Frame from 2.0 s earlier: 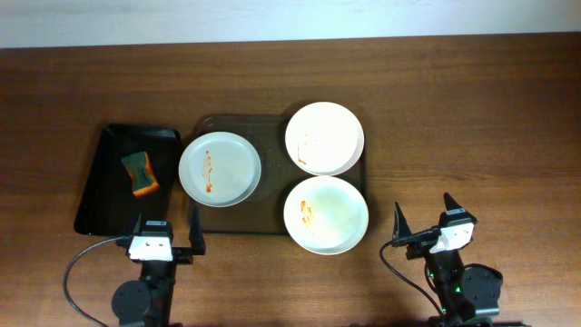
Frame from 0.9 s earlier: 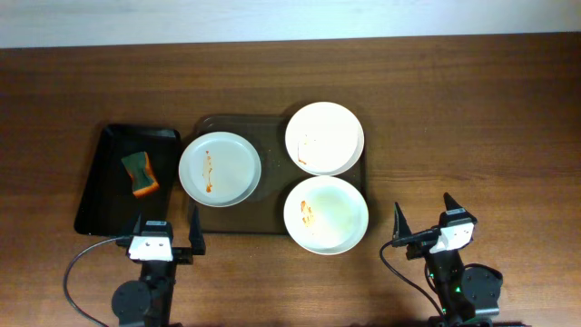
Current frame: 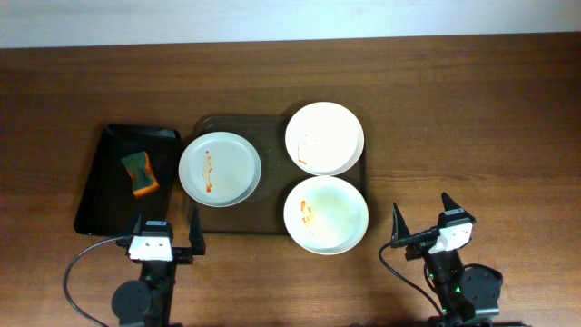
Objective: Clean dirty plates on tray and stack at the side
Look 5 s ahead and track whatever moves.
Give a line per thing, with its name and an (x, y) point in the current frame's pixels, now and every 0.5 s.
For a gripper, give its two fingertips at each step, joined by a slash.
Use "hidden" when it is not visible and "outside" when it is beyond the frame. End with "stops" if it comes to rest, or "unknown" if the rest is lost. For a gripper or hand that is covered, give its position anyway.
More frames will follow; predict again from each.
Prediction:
green and orange sponge: (140, 174) (140, 174) hidden (140, 174) (140, 174) (140, 174) (140, 174) (143, 176) (206, 159) (241, 195) (230, 178)
pale blue plate: (220, 169) (220, 169) (220, 169) (220, 169) (220, 169) (223, 177) (235, 182) (237, 180) (244, 181) (249, 184) (247, 175)
robot's left gripper: (142, 208)/(193, 209) (162, 202)/(212, 214) (162, 160)/(207, 168) (125, 163)/(170, 151) (114, 170)/(160, 154) (115, 174)/(161, 158) (122, 175)/(160, 160) (137, 169)/(139, 168) (204, 153)/(204, 153) (241, 186)/(241, 186) (222, 161)/(222, 161)
robot's right gripper: (394, 204)/(439, 195) (390, 206)/(434, 189) (371, 164)/(408, 151) (303, 134)/(327, 134) (255, 159)/(271, 157) (254, 172)/(254, 172) (272, 172)/(273, 172) (274, 169)/(274, 169) (282, 174)/(282, 174) (283, 174)/(283, 174) (283, 169)/(284, 169)

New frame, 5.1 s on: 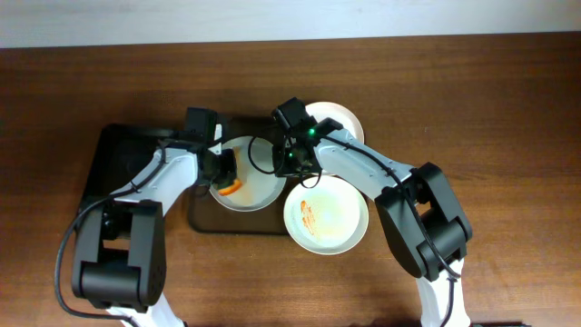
green and orange sponge: (228, 174) (223, 176) (213, 148) (206, 131) (206, 132) (209, 137) (209, 137) (207, 136) (201, 133) (196, 130) (215, 171)
pale blue plate: (247, 174) (241, 177) (234, 186) (251, 175) (291, 138) (344, 125) (431, 146) (425, 176) stops
cream white plate: (326, 214) (326, 214) (326, 214) (326, 214) (326, 214) (326, 214) (326, 214) (313, 211) (280, 203) (248, 195) (241, 188)
robot's left gripper: (224, 170)/(224, 170) (222, 169)/(222, 169) (229, 180)/(229, 180) (202, 123)/(202, 123) (204, 123)/(204, 123) (207, 126)/(207, 126) (207, 127)/(207, 127) (207, 128)/(207, 128) (207, 128)/(207, 128) (194, 111)/(194, 111) (221, 175)/(221, 175)
robot's right gripper: (284, 170)/(284, 170) (280, 171)/(280, 171) (269, 182)/(269, 182) (267, 189)/(267, 189) (328, 134)/(328, 134) (324, 135)/(324, 135) (471, 180)/(471, 180) (365, 194)/(381, 198) (340, 223)/(340, 223) (273, 181)/(286, 180) (280, 183)/(280, 183)

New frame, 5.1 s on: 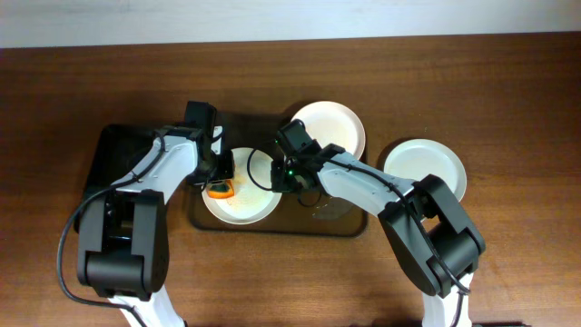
green and orange sponge: (220, 181) (238, 194) (229, 176) (232, 184) (235, 191) (225, 206) (224, 181) (202, 139) (195, 131) stops
cream white plate: (241, 186) (240, 192) (237, 180) (239, 185) (241, 191) (239, 192) (239, 180) (238, 178) (247, 176) (260, 170) (300, 167)
robot's left gripper: (222, 178)/(222, 178) (237, 193)/(237, 193) (216, 171)/(216, 171) (242, 181)/(242, 181) (233, 189)/(233, 189) (223, 201)/(223, 201) (240, 179)/(240, 179) (190, 121)/(190, 121) stops
robot's right gripper: (280, 183)/(280, 183) (278, 184)/(278, 184) (278, 180)/(278, 180) (281, 181)/(281, 181) (275, 184)/(275, 184) (276, 184)/(276, 184) (282, 178)/(282, 178) (277, 180)/(278, 180) (300, 164)/(301, 164) (319, 128)/(319, 128) (306, 167)/(306, 167)

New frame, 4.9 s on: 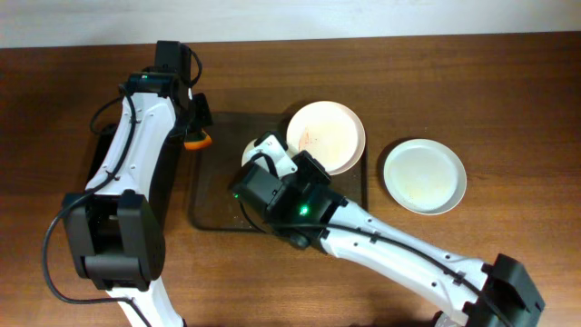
green and orange sponge: (197, 133) (197, 132) (197, 131) (197, 130) (197, 128) (198, 132) (209, 147) (229, 167) (243, 182) (233, 165) (243, 161)
cream white plate: (270, 166) (383, 170) (433, 172) (427, 173) (421, 174) stops
pinkish white plate: (326, 138) (326, 138) (320, 143) (309, 153) (298, 163) (266, 181) (249, 177) (250, 173) stops
large brown tray: (279, 174) (279, 174) (275, 174) (269, 176) (262, 178) stops
robot's left gripper: (192, 122)/(192, 122) (192, 123)/(192, 123) (192, 120)/(192, 120) (192, 116)/(192, 116) (192, 116)/(192, 116) (193, 119)/(193, 119) (208, 138)/(208, 138) (222, 162)/(222, 162) (247, 169)/(247, 169) (238, 185)/(238, 185) (235, 149)/(235, 149)
robot's right gripper: (303, 160)/(304, 160) (467, 166)/(467, 166) (414, 148)/(428, 154) (351, 157)/(353, 157) (339, 162)/(340, 162) (293, 174)/(301, 173) (286, 180)/(286, 180) (285, 177)/(285, 177) (287, 173)/(287, 173) (288, 175)/(288, 175) (287, 178)/(287, 178)

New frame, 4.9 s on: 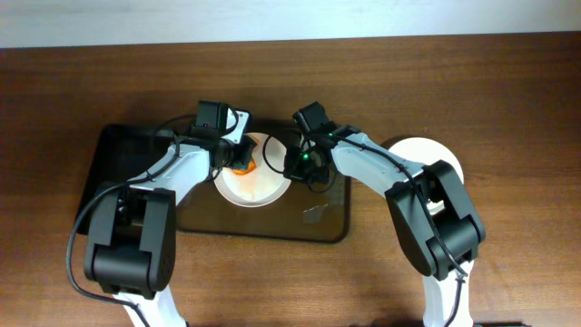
green and orange sponge: (243, 156) (244, 192) (210, 125) (210, 134) stops
pinkish white plate: (252, 169) (248, 183) (250, 180) (300, 166) (293, 180) (272, 202) (310, 184) (372, 179) (423, 175) stops
robot's left gripper: (242, 148)/(242, 148) (248, 187)/(248, 187) (210, 119)/(210, 119) (211, 130)/(211, 130) stops
robot's right gripper: (288, 178)/(289, 178) (284, 183)/(284, 183) (286, 180)/(287, 180) (344, 156)/(344, 156) (327, 147)/(327, 147) (305, 180)/(305, 180) (393, 151)/(394, 151) (444, 177)/(452, 183) (339, 177)/(354, 178) (346, 213)/(347, 213) (360, 200)/(360, 200)

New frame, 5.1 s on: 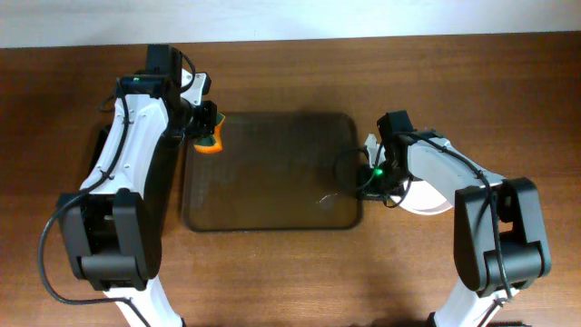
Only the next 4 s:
green and orange sponge: (210, 134) (131, 167) stops
robot's left gripper: (210, 127)/(210, 127) (124, 157)/(130, 155) (149, 132)/(190, 117) (156, 132)/(196, 116) (157, 132)/(197, 116) (157, 132)/(197, 116) (121, 132)/(173, 128) (143, 202)/(194, 206) (148, 206)/(199, 211)
robot's right gripper: (359, 196)/(360, 196) (349, 159)/(382, 160) (369, 135)/(414, 131) (410, 144)/(466, 136) (399, 199)/(446, 188) (392, 205)/(436, 196) stops

